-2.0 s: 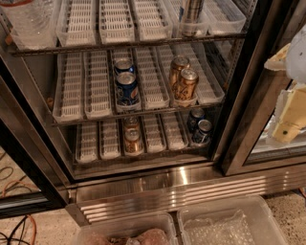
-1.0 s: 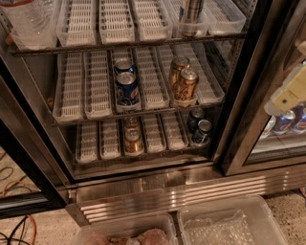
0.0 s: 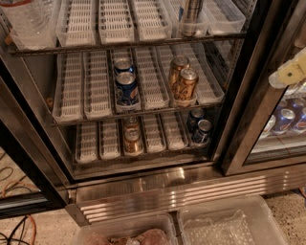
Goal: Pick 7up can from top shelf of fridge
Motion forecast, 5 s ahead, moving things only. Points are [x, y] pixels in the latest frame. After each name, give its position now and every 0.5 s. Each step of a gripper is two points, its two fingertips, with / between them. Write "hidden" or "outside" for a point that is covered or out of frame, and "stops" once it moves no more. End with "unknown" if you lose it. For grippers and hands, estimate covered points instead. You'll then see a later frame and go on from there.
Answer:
robot gripper with yellow fingers: [273, 81]/[304, 14] [257, 84]/[304, 11] [244, 81]/[297, 6] [238, 81]/[294, 8] [214, 75]/[283, 11] [211, 64]/[286, 4] [201, 59]/[276, 2] [188, 54]/[261, 2] [182, 51]/[253, 2] [177, 54]/[246, 4] [166, 52]/[232, 7]

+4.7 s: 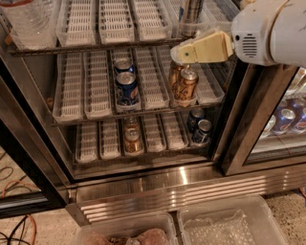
robot gripper with yellow fingers: [174, 55]/[241, 5] [163, 50]/[227, 8] [155, 47]/[218, 8] [150, 43]/[208, 7] [153, 40]/[205, 6] [158, 40]/[208, 5] [163, 38]/[211, 5] [163, 35]/[211, 5] [159, 32]/[207, 4] [160, 29]/[205, 4] [164, 26]/[207, 4]

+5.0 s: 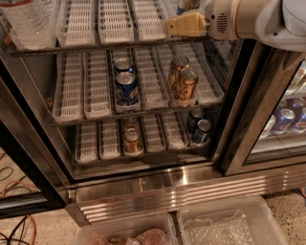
slim silver and blue can: [191, 13] [191, 13] [191, 13] [190, 12] [189, 11] [189, 11] [188, 11] [188, 10] [187, 7] [185, 3] [186, 2]
robot gripper with yellow fingers: [164, 26]/[207, 4] [172, 19]/[202, 4] [174, 16]/[199, 5] [175, 16]/[198, 6] [175, 16]/[196, 8] [175, 16]/[195, 8] [175, 16]/[195, 7] [175, 14]/[195, 6] [174, 11]/[194, 4] [173, 7]/[193, 1] [175, 6]/[194, 0]

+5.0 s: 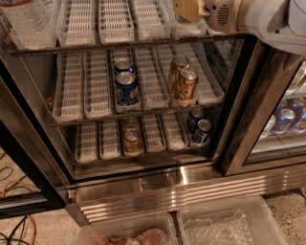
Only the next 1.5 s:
slim silver and blue can: [186, 2] [180, 2] [175, 12] [171, 27]
robot gripper with yellow fingers: [175, 6]/[194, 0] [168, 6]/[189, 0] [162, 18]/[185, 8] [156, 37]/[180, 19]

